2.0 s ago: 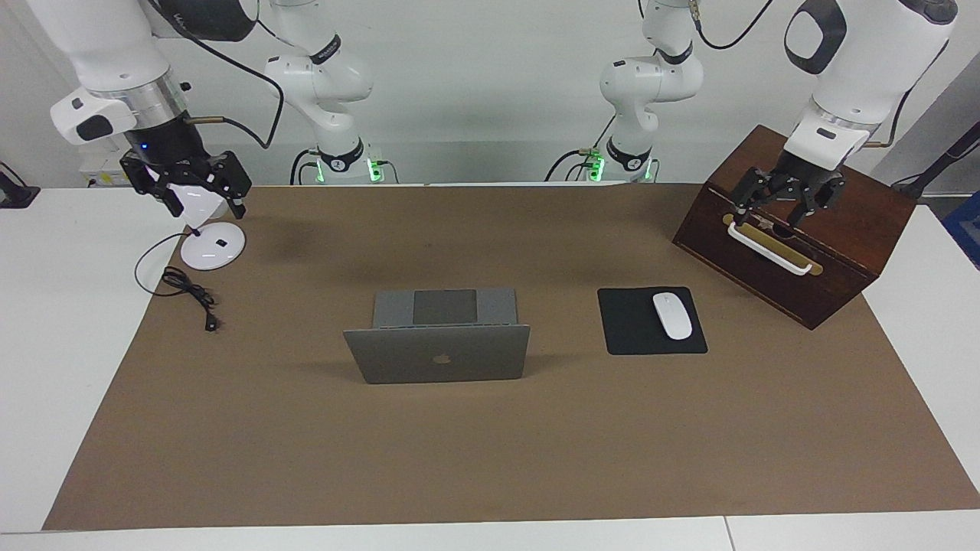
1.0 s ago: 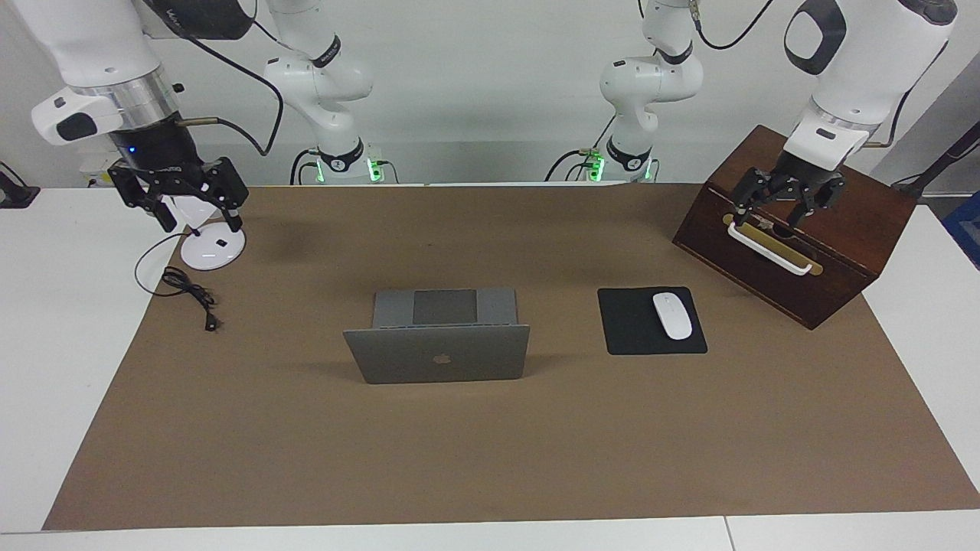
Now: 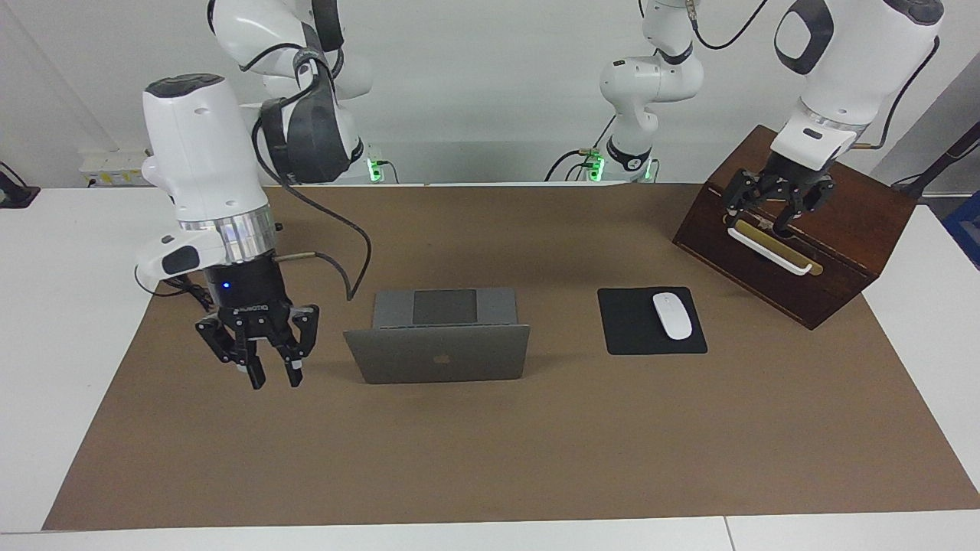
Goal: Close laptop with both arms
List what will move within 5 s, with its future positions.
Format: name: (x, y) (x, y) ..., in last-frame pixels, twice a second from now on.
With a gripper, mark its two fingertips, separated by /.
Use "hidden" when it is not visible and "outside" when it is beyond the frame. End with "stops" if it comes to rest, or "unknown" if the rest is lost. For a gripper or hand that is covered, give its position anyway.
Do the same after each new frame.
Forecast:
robot's left gripper: (733, 222)/(781, 223) (753, 232)/(763, 233) (712, 246)/(712, 246) (649, 258)/(649, 258) (613, 257)/(613, 257) (576, 267)/(576, 268) (542, 287)/(543, 287) (524, 299)/(524, 299) (514, 303)/(514, 303) stops
robot's right gripper: (255, 384)/(295, 381) (315, 400)/(316, 400) (360, 401)/(360, 401) (398, 386)/(399, 386) (407, 366)/(407, 366) (417, 353)/(417, 353) (420, 348)/(421, 348) (408, 343)/(409, 343) (384, 339)/(385, 339) stops

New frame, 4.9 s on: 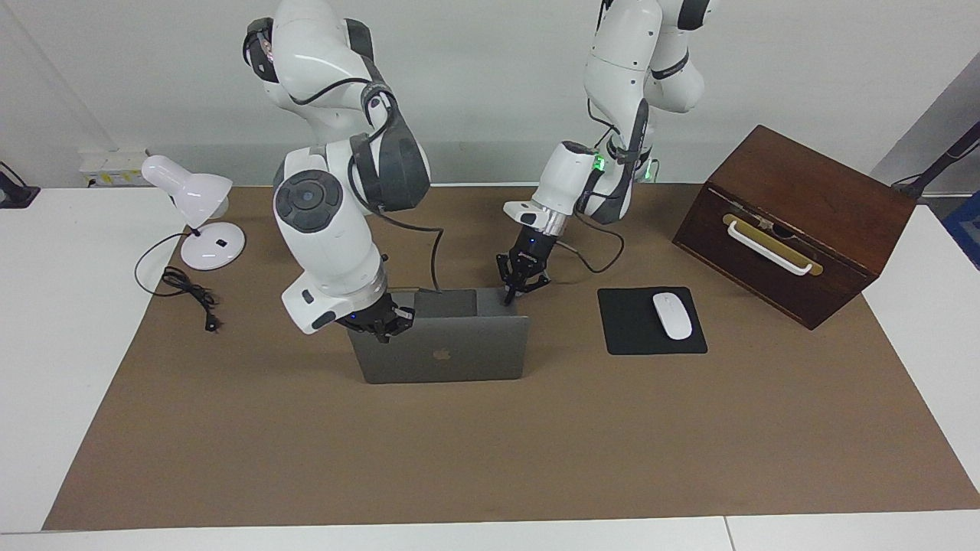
robot's left gripper: (508, 305)/(508, 305) (506, 303)/(507, 303) (507, 302)/(507, 302) (507, 302)/(508, 302) (507, 302)/(507, 302) (507, 301)/(508, 302) (507, 301)/(508, 302) (507, 301)/(508, 302) (508, 301)/(508, 302) (517, 297)/(517, 297) (555, 260)/(555, 260)
robot's right gripper: (384, 339)/(385, 339) (384, 330)/(384, 330) (390, 317)/(391, 317) (411, 321)/(411, 321) (431, 326)/(432, 326) (430, 329)/(431, 329) (427, 330)/(428, 330) (381, 338)/(381, 338) (289, 296)/(289, 296) (236, 228)/(241, 229) (186, 230)/(239, 231)

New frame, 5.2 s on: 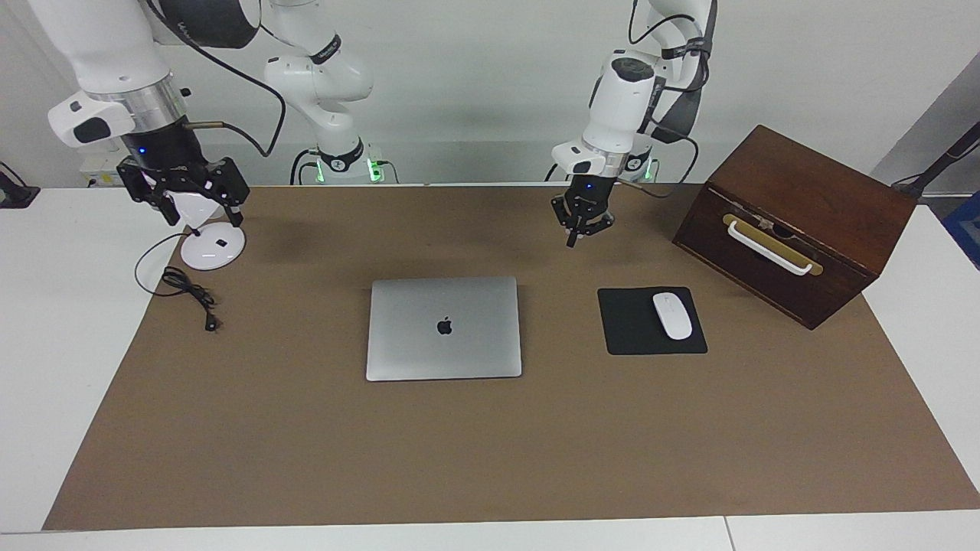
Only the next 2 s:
robot's left gripper: (570, 246)/(570, 246) (621, 222)/(629, 224) (665, 215)/(711, 222) (725, 203)/(776, 206) (748, 208)/(800, 211)

